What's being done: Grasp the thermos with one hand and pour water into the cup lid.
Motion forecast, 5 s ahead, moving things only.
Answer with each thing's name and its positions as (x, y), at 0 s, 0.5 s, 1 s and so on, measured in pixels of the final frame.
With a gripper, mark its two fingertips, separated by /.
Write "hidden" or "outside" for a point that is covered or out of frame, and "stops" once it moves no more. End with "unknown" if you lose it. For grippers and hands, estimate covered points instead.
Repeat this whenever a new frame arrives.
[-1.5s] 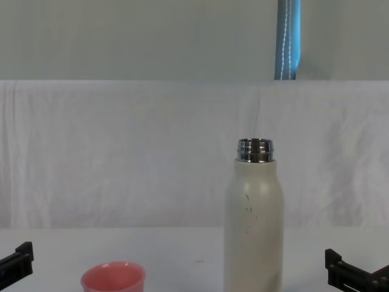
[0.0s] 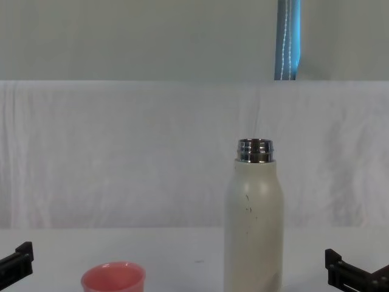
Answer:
robot's right gripper: (328, 248)/outside (328, 248)/outside (328, 248)/outside (330, 240)/outside (313, 236)/(369, 227) (262, 258)/(315, 243) (251, 254)/(304, 244) (233, 237)/(285, 226) (225, 230)/(275, 220) (231, 234)/(281, 225) (224, 232)/(273, 222)

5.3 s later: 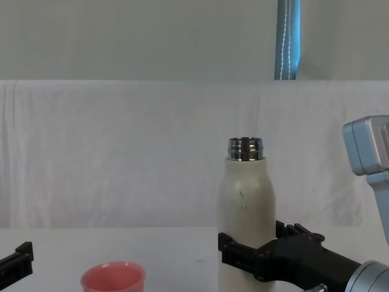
cream thermos bottle: (247, 221) (250, 221) (249, 221) (245, 221) (245, 221) (244, 221) (244, 220) (244, 219) (243, 225) (237, 231) (231, 237)
robot's right gripper: (219, 234)/(268, 223) (223, 242)/(271, 230) (218, 233)/(266, 222) (212, 232)/(260, 222) (213, 234)/(261, 224) (214, 233)/(260, 224) (214, 232)/(260, 223) (214, 229)/(259, 206) (215, 245)/(257, 208) (196, 242)/(232, 195) (203, 260)/(232, 206)

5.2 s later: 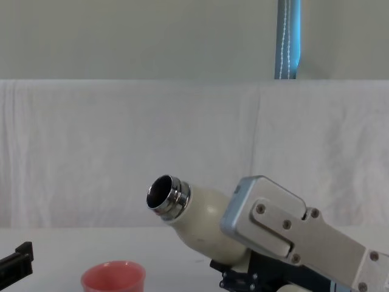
cream thermos bottle: (229, 240) (217, 231) (208, 229) (203, 229) (202, 229) (201, 229) (202, 227) (203, 226) stops
robot's right gripper: (210, 259)/(237, 204) (199, 253)/(224, 199) (193, 251)/(213, 197) (192, 252)/(208, 197) (196, 251)/(209, 197) (190, 249)/(201, 195) (193, 246)/(201, 192) (195, 246)/(202, 192) (196, 246)/(202, 193) stops

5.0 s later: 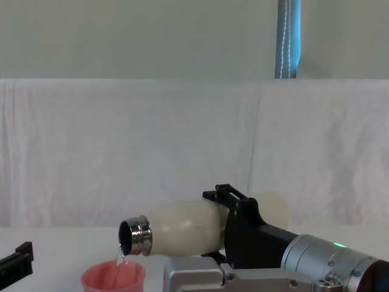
cream thermos bottle: (206, 226) (206, 228) (207, 229) (208, 228) (210, 226) (208, 220) (219, 214) (236, 212) (252, 211) (265, 210) (263, 212)
robot's right gripper: (198, 247)/(203, 194) (199, 248)/(203, 195) (200, 249)/(203, 197) (201, 250)/(204, 197) (201, 247)/(206, 195) (195, 241)/(208, 187) (202, 232)/(229, 180) (216, 223)/(257, 187) (233, 211)/(280, 191) (235, 218)/(282, 204) (233, 220)/(280, 212)

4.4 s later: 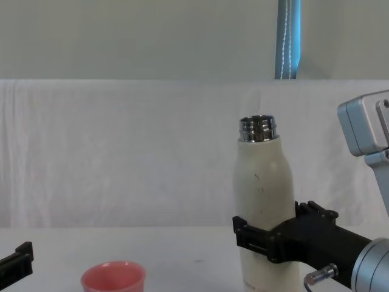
cream thermos bottle: (266, 210) (263, 212) (260, 213) (258, 216) (257, 220) (259, 218) (259, 216) (260, 216) (263, 219) stops
robot's right gripper: (235, 216)/(282, 201) (235, 220)/(282, 212) (230, 221)/(277, 211) (227, 224)/(274, 214) (227, 232)/(274, 222) (229, 229)/(276, 219) (228, 225)/(276, 215) (229, 224)/(276, 215) (232, 230)/(279, 220) stops

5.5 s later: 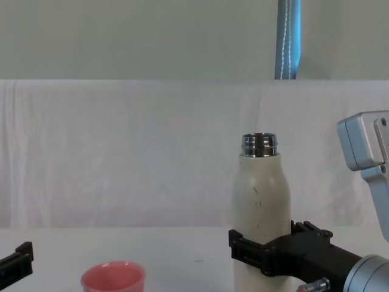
robot's right gripper: (231, 230)/(278, 220) (230, 230)/(280, 220) (230, 230)/(280, 220) (230, 230)/(280, 220) (240, 231)/(289, 221) (244, 236)/(293, 224) (247, 241)/(297, 229) (263, 245)/(313, 233) (288, 248)/(338, 238) (343, 221)/outside (350, 216)/outside

